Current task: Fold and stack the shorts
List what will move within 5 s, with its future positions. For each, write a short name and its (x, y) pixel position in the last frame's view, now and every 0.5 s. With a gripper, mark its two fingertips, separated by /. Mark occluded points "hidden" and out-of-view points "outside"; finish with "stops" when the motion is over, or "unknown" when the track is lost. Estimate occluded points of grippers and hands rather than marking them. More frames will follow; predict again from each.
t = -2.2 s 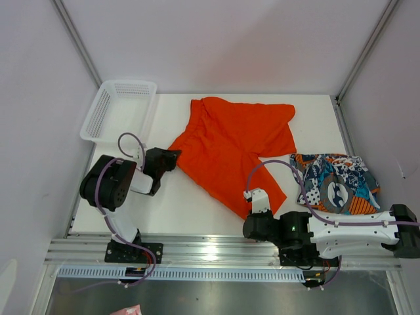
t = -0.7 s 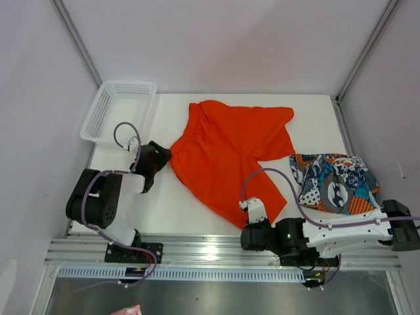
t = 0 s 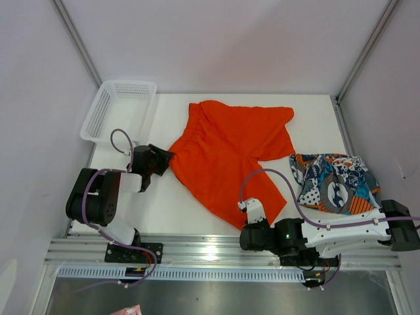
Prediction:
orange shorts: (232, 154) (231, 154) (231, 154) (229, 157) (225, 164) (219, 166) (212, 163) (214, 157) (213, 149) (212, 152) (210, 155)
robot's left gripper: (169, 163)/(173, 153) (164, 162)/(168, 153) (163, 161)/(166, 153) (167, 161)/(168, 158) (162, 158)/(162, 158) (141, 167)/(141, 167) (134, 148)/(134, 148) (139, 136)/(139, 136) (143, 120)/(143, 120) (140, 119)/(140, 119) (134, 144)/(134, 144)
robot's right gripper: (252, 237)/(252, 237) (252, 237)/(252, 237) (251, 238)/(251, 238) (250, 238)/(250, 238) (244, 248)/(244, 248) (233, 247)/(233, 247) (259, 175)/(259, 175) (262, 139)/(262, 139) (257, 121)/(257, 121) (252, 127)/(252, 127) (258, 155)/(258, 155)

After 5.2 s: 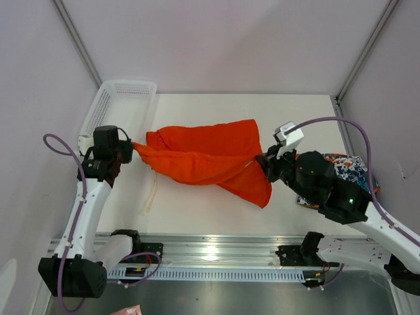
orange shorts: (210, 156) (208, 153) (206, 149) (205, 147) (204, 145) (203, 145) (201, 145) (200, 145) (201, 145) (213, 146) (233, 148)
robot's left gripper: (131, 145)/(131, 145) (133, 142)/(133, 142) (131, 139)/(131, 139) (135, 128)/(135, 128) (137, 126)/(137, 126) (141, 127)/(142, 116) (137, 128)/(142, 107) (135, 128)/(141, 107) (132, 132)/(138, 111) (141, 138)/(149, 117) (155, 137)/(167, 119)
robot's right gripper: (256, 155)/(256, 155) (256, 125)/(256, 125) (248, 114)/(248, 114) (251, 108)/(251, 108) (251, 112)/(251, 112) (254, 109)/(254, 109) (246, 114)/(258, 115) (245, 131)/(258, 133) (250, 141)/(255, 142) (274, 146)/(274, 146) (267, 135)/(278, 137)

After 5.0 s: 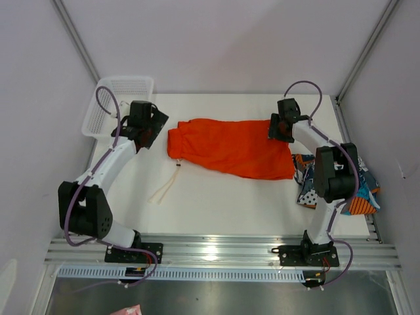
orange shorts: (233, 148) (233, 148) (233, 150) (232, 154) (228, 162) (227, 165) (227, 165) (228, 164) (229, 163) stops
robot's left gripper: (153, 138)/(165, 119) (163, 131)/(178, 116) (169, 130)/(184, 120) (169, 145)/(184, 135) (161, 153)/(176, 143) (156, 171)/(170, 161) (158, 174)/(169, 167) (166, 170)/(168, 169) (165, 158)/(165, 158) (177, 144)/(177, 144) (172, 151)/(172, 151)
robot's right gripper: (272, 138)/(284, 140) (211, 138)/(220, 139) (196, 148)/(200, 150) (201, 174)/(204, 175) (200, 187)/(207, 187) (201, 177)/(209, 177) (202, 172)/(210, 172) (204, 173)/(212, 173) (208, 174)/(216, 174) stops

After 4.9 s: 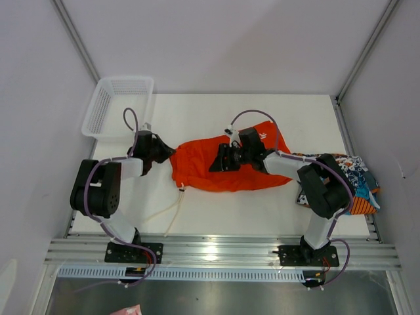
robot's left gripper: (174, 151)/(174, 151) (167, 153)/(167, 153) (167, 153)/(167, 153) (167, 153)/(167, 153) (167, 153)/(167, 153) (167, 152)/(167, 152) (167, 152)/(167, 152) (167, 152)/(167, 152) (163, 153)/(166, 151) (157, 155)/(169, 146) (160, 173)/(171, 164)
robot's right gripper: (209, 170)/(217, 170) (203, 164)/(210, 164) (251, 128)/(260, 130) (260, 125)/(269, 127) (263, 124)/(272, 125) (263, 124)/(269, 125) (269, 125)/(269, 125) (277, 118)/(277, 118) (271, 111)/(281, 114) (215, 133)/(215, 133) (190, 160)/(190, 160)

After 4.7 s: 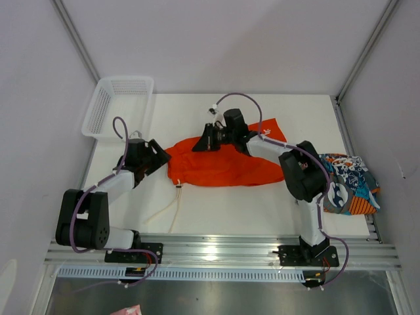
robot's left gripper: (158, 165)/(170, 156) (162, 178)/(174, 169) (158, 174)/(170, 164) (142, 164)/(153, 154) (142, 169)/(153, 158) (150, 173)/(161, 162) (161, 180)/(172, 170) (170, 175)/(178, 165) (173, 170)/(182, 161) (175, 169)/(183, 161) (169, 178)/(179, 168)
robot's right gripper: (193, 150)/(193, 150) (191, 164)/(191, 164) (188, 160)/(188, 160) (170, 168)/(170, 168) (173, 181)/(173, 181) (176, 159)/(176, 159) (187, 169)/(187, 169) (187, 172)/(187, 172) stops

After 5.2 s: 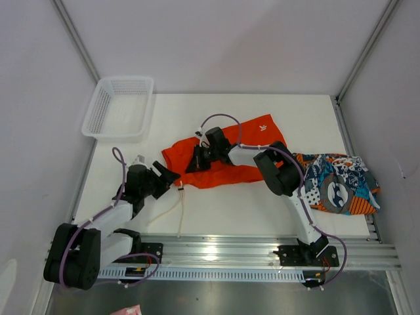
orange shorts: (229, 155) (230, 156) (232, 158) (233, 160) (233, 160) (233, 160) (233, 161) (233, 161) (226, 163) (216, 164) (209, 168)
robot's left gripper: (169, 187)/(179, 176) (178, 190)/(185, 178) (179, 184)/(185, 171) (172, 180)/(178, 168) (172, 176)/(178, 165) (175, 173)/(180, 164) (176, 170)/(180, 164) (177, 168)/(179, 166) (172, 165)/(173, 164) (159, 163)/(161, 162) (152, 160)/(155, 159)
robot's right gripper: (187, 173)/(187, 173) (186, 173)/(186, 173) (186, 173)/(186, 173) (185, 173)/(185, 173) (185, 174)/(185, 174) (185, 174)/(185, 174) (185, 174)/(185, 174) (187, 173)/(191, 173) (223, 160)/(230, 161) (222, 173)/(226, 174) (206, 182)/(206, 182)

